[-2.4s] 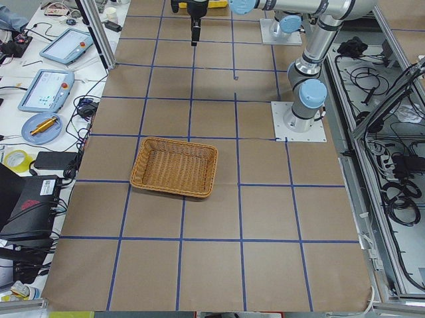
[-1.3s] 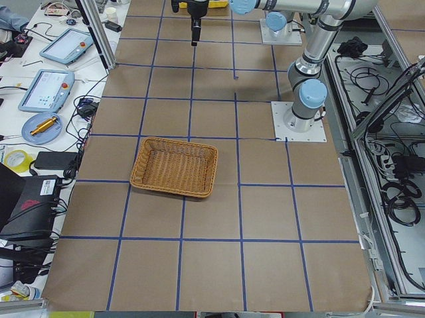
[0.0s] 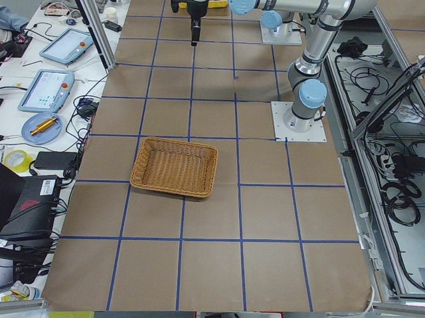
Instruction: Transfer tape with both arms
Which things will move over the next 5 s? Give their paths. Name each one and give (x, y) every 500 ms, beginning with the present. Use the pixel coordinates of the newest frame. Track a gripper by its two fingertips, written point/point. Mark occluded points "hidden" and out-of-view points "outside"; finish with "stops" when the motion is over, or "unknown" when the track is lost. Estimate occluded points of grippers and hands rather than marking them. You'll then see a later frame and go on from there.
yellow tape roll: hidden hidden hidden hidden hidden hidden (182, 37) (188, 57) (190, 62) stops
left gripper: outside outside outside outside outside outside (176, 40)/(178, 38) (181, 60)/(184, 57) (183, 64)/(186, 62) outside outside
right gripper: (194, 46)/(197, 41) (194, 46)/(197, 41) (194, 46)/(197, 41) (194, 46)/(197, 41) (194, 46)/(197, 41) (194, 46)/(197, 41) (194, 46)/(198, 41) (196, 46)/(199, 42) (196, 48)/(198, 43) (190, 51)/(192, 45) (185, 53)/(186, 48)

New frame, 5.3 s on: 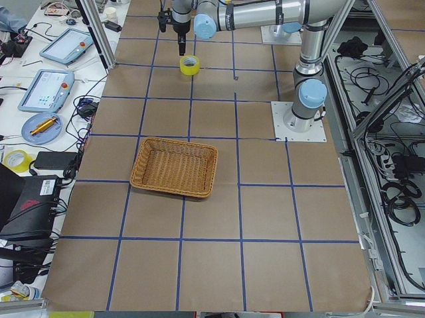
yellow tape roll: (190, 65) (190, 65) (190, 65) (190, 65) (190, 65) (190, 65) (185, 67) (179, 69) (176, 91) (175, 125) (173, 144)
right gripper: (182, 55)/(183, 49) (185, 61)/(185, 54) (187, 66)/(187, 59) (187, 68)/(187, 61) (186, 70)/(186, 62) (185, 71)/(185, 64) (181, 73)/(181, 67) (176, 76)/(177, 71) (171, 99)/(173, 94) (166, 135)/(169, 131) (163, 154)/(167, 150)

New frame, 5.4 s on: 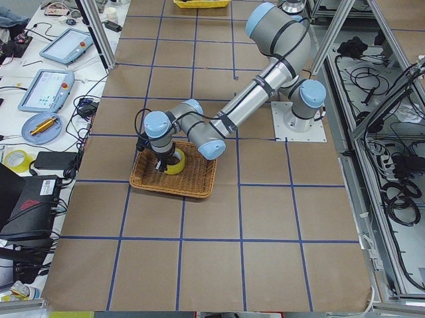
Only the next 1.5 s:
right gripper: (161, 170)/(165, 166) (155, 166)/(164, 158) (166, 125)/(172, 117) (180, 78)/(182, 71)

